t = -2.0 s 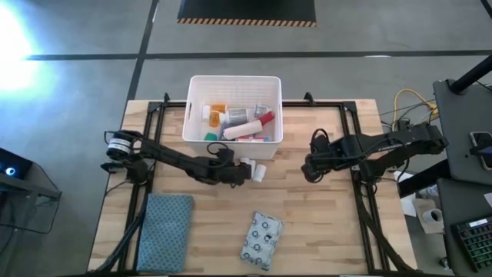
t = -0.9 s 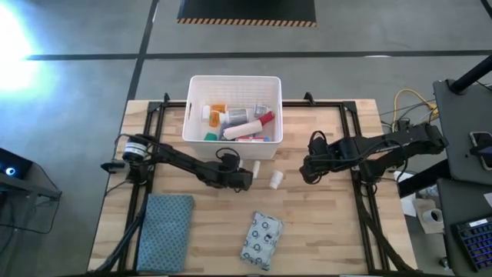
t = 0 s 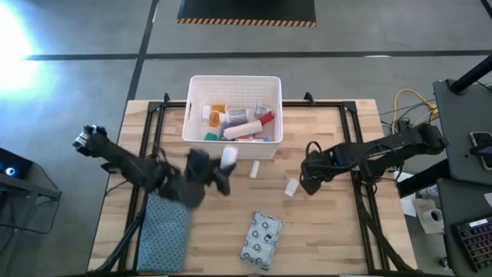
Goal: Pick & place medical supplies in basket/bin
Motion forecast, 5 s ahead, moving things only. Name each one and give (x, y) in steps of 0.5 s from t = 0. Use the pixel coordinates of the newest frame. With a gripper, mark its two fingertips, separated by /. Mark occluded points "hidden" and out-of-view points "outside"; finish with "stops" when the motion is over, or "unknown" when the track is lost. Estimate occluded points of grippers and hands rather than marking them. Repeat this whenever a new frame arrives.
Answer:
white pill bottle: (228, 158) (229, 95) hidden hidden (216, 126) stops
white pill bottle: (291, 187) (289, 186) (281, 182) hidden hidden hidden (257, 149) (255, 143) (251, 133) (248, 124) (248, 122)
robot's left gripper: (229, 160)/(235, 165) (224, 95)/(232, 102) (226, 108)/(236, 122) (219, 174)/(232, 189) (221, 202)/(233, 212) (222, 203)/(233, 215) (221, 207)/(232, 220) (222, 206)/(233, 218) (234, 203)/(247, 213) (244, 175)/(258, 182) (246, 167)/(260, 173)
robot's right gripper: (311, 184)/(320, 176) (313, 196)/(322, 188) (310, 199)/(310, 183) (286, 191)/(277, 180) (273, 185)/(262, 176) (283, 185)/(277, 177) (271, 189)/(270, 180) (260, 107)/(268, 97) (283, 130)/(294, 114) (308, 174)/(321, 161) (317, 185)/(331, 174)

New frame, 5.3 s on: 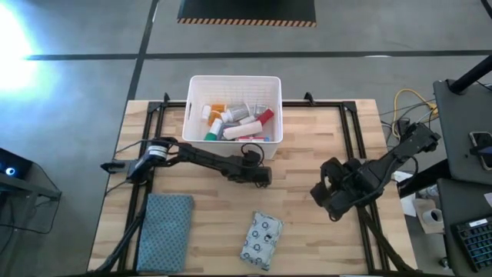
slim white tube: hidden hidden (240, 197) (228, 137) (234, 138) (240, 140) stops
pale patterned soft packet: (262, 240) (262, 240) (262, 240) (262, 240) (262, 240) (262, 240) (262, 240) (259, 239) (254, 235) (253, 231) (253, 226)
robot's left gripper: (248, 166)/(259, 171) (249, 179)/(252, 181) (243, 208)/(244, 210) (226, 123)/(229, 125) (225, 108)/(236, 117) (229, 206)/(235, 217) (247, 235)/(251, 243) (243, 232)/(247, 240) (244, 227)/(249, 234) (245, 221)/(250, 229) (245, 219)/(250, 227)
robot's right gripper: (318, 184)/(332, 173) (314, 178)/(328, 167) (309, 180)/(322, 169) (304, 183)/(317, 172) (298, 195)/(308, 181) (291, 220)/(301, 211) (279, 239)/(289, 237) (264, 239)/(274, 235) (250, 234)/(259, 225) (253, 235)/(261, 222) (256, 227)/(260, 221)

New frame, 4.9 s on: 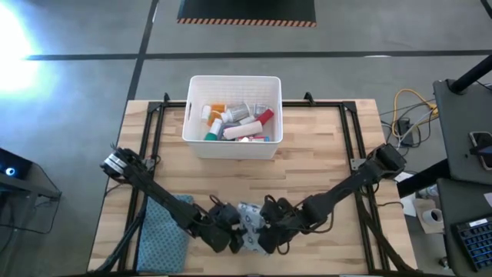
pale patterned soft packet: (253, 228) (254, 219) (269, 127) (262, 103) (264, 115) (266, 123) stops
robot's left gripper: (245, 220)/(250, 228) (241, 218)/(245, 226) (216, 202)/(218, 212) (226, 216)/(228, 227) (232, 212)/(235, 222) (244, 205)/(247, 215) (247, 178)/(249, 187) (239, 185)/(236, 197) (203, 169)/(200, 178) (186, 165)/(182, 174) (192, 166)/(189, 174)
robot's right gripper: (256, 229)/(260, 222) (257, 216)/(260, 209) (275, 138)/(281, 133) (264, 99)/(270, 96) (262, 106)/(273, 98) (277, 156)/(280, 135) (323, 171)/(327, 158) (323, 195)/(312, 177) (339, 181)/(327, 164) (345, 178)/(333, 162) (338, 186)/(324, 170)

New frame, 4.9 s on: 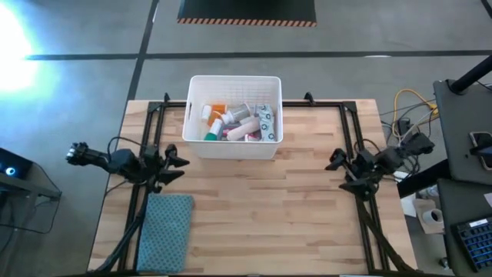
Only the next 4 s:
robot's left gripper: (191, 165)/(188, 174) (195, 168)/(193, 177) (199, 172)/(198, 181) (201, 175)/(200, 184) stops
robot's right gripper: (340, 185)/(326, 169) (334, 184)/(323, 167) (330, 181)/(321, 163) (321, 179)/(314, 163) (316, 184)/(311, 165) stops

